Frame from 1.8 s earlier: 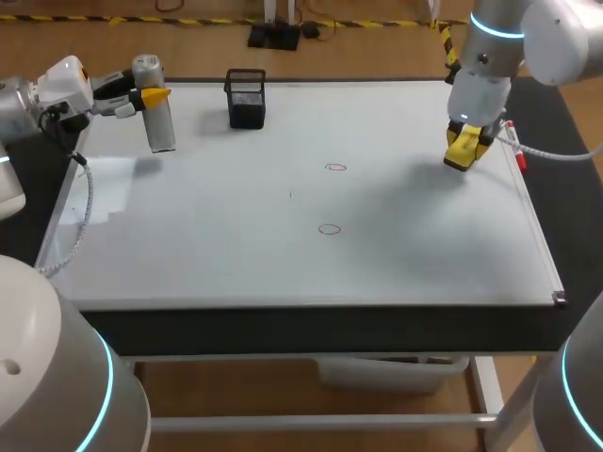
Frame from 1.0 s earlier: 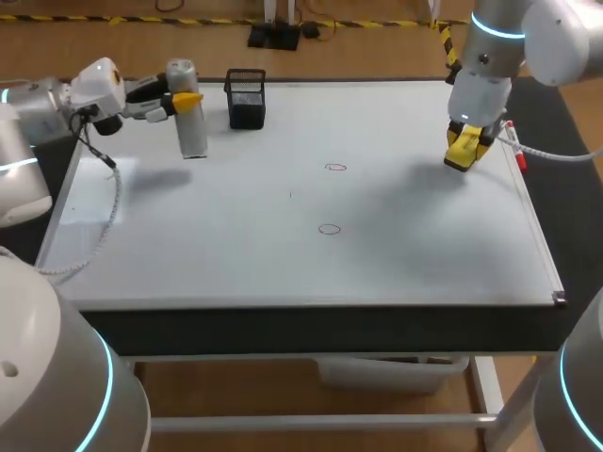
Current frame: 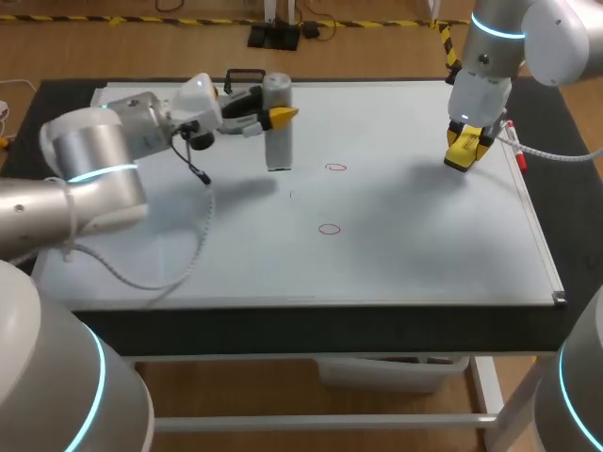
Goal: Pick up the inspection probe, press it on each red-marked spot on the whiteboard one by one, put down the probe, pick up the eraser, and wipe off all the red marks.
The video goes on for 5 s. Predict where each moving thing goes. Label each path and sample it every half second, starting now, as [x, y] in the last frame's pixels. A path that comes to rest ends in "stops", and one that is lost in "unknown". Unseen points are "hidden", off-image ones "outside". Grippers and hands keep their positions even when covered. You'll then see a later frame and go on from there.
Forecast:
silver cylindrical inspection probe: [278, 122] [308, 122] [327, 121] [335, 123] [340, 126] [339, 127] [338, 127] [338, 124] [323, 116] [279, 111] [231, 115]
robot's left gripper: [285, 98] [320, 98] [337, 96] [347, 101] [350, 104] [347, 108] [347, 108] [346, 106] [336, 93] [287, 87] [234, 90]

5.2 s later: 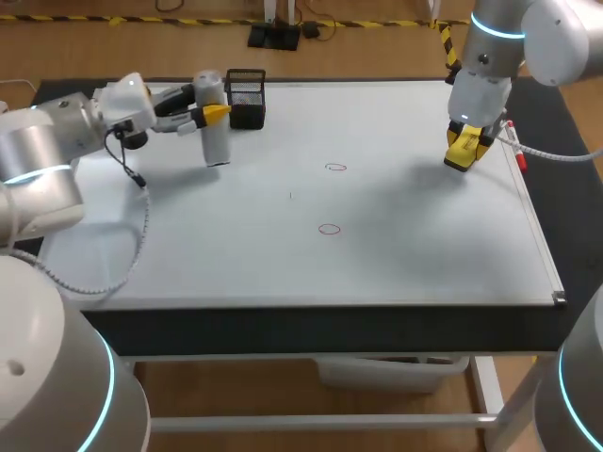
silver cylindrical inspection probe: [213, 118] [197, 122] stops
yellow whiteboard eraser: [465, 146] [465, 146] [456, 149] [411, 153] [367, 157] [322, 161] [323, 163] [324, 165] [338, 165] [356, 162] [373, 153]
robot's left gripper: [218, 95] [201, 99] stops
robot's right gripper: [467, 149] [467, 149] [459, 150] [402, 150] [355, 156] [323, 161] [317, 164] [323, 167] [338, 166] [358, 167] [373, 151]

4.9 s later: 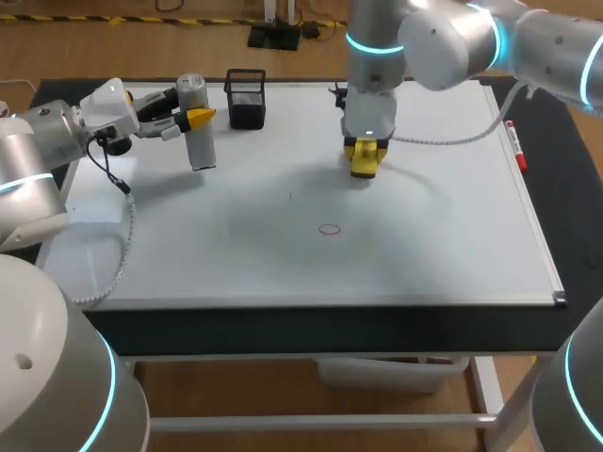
silver cylindrical inspection probe: [197, 122] [197, 122] [197, 122] [197, 122] [200, 123] [221, 131] [271, 158] [315, 179] [321, 182] [328, 186] [329, 186]
yellow whiteboard eraser: [366, 155] [405, 144] [444, 148] [456, 150] stops
robot's left gripper: [200, 99] [200, 99] [200, 99] [200, 99] [200, 99] [223, 108] [280, 136] [330, 161] [338, 164] [341, 168] [343, 170]
robot's right gripper: [365, 157] [407, 145] [446, 150] [461, 152] stops

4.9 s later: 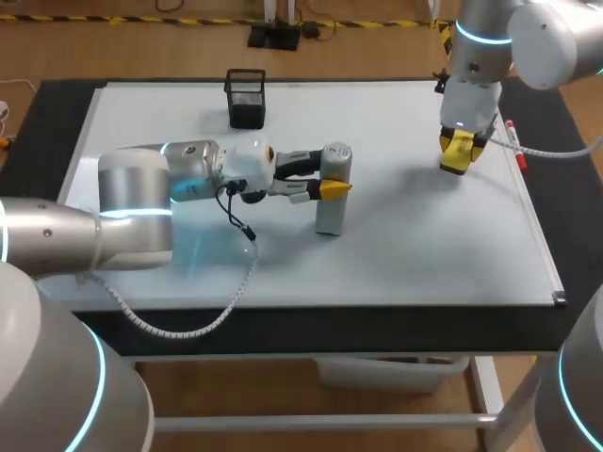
silver cylindrical inspection probe: [333, 188] [313, 175] [294, 161] [274, 147] [228, 141] [186, 136] [179, 137] stops
yellow whiteboard eraser: [458, 151] [458, 151] [458, 151] [458, 151] [458, 151] [458, 151] [457, 151] [420, 164] [367, 182] [321, 201] [302, 217]
robot's left gripper: [343, 170] [344, 171] [338, 155] [280, 124] [219, 111] [188, 112] [180, 114] stops
robot's right gripper: [461, 152] [461, 152] [461, 152] [461, 152] [461, 152] [461, 152] [461, 152] [424, 164] [366, 183] [319, 202] [302, 218]

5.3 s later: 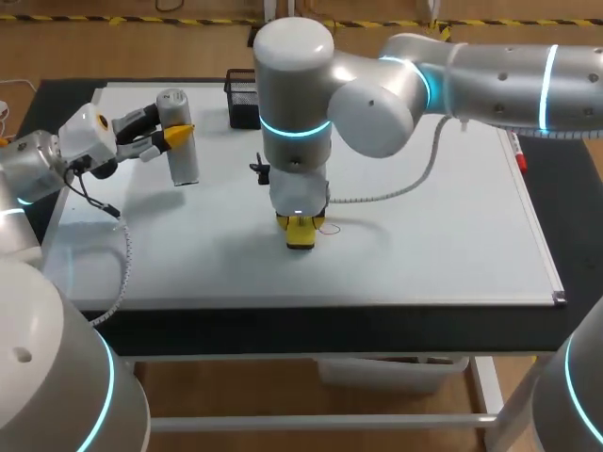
yellow whiteboard eraser: [301, 224] [308, 229] [330, 228] [352, 226] [362, 218] [371, 203] [373, 201] [380, 176] [389, 144] [390, 126] [389, 118]
robot's right gripper: [302, 225] [310, 230] [328, 229] [356, 228] [360, 223] [373, 202] [374, 203] [385, 184] [389, 144] [391, 128] [390, 119]

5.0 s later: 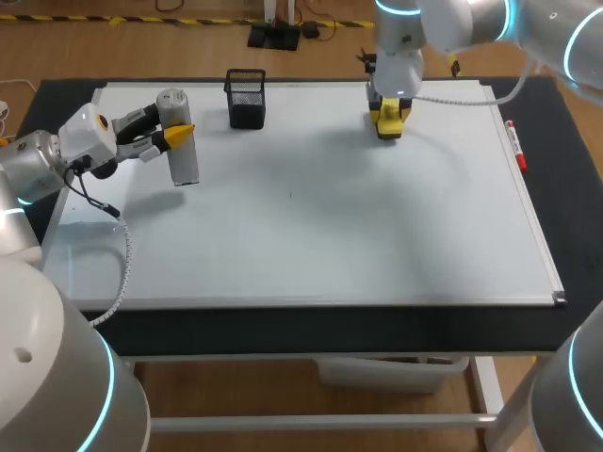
silver cylindrical inspection probe: [178, 137] [178, 137] [178, 137] [178, 137] [178, 137] [178, 137] [178, 137] [178, 137] [185, 124] [191, 111] [195, 97]
robot's left gripper: [180, 114] [180, 114] [180, 114] [180, 114] [180, 114] [180, 114] [180, 114] [180, 114] [180, 114] [190, 100] [202, 52]
robot's right gripper: [390, 119] [384, 116] [381, 116] [385, 110] [405, 100] [425, 90] [455, 84] [467, 80] stops

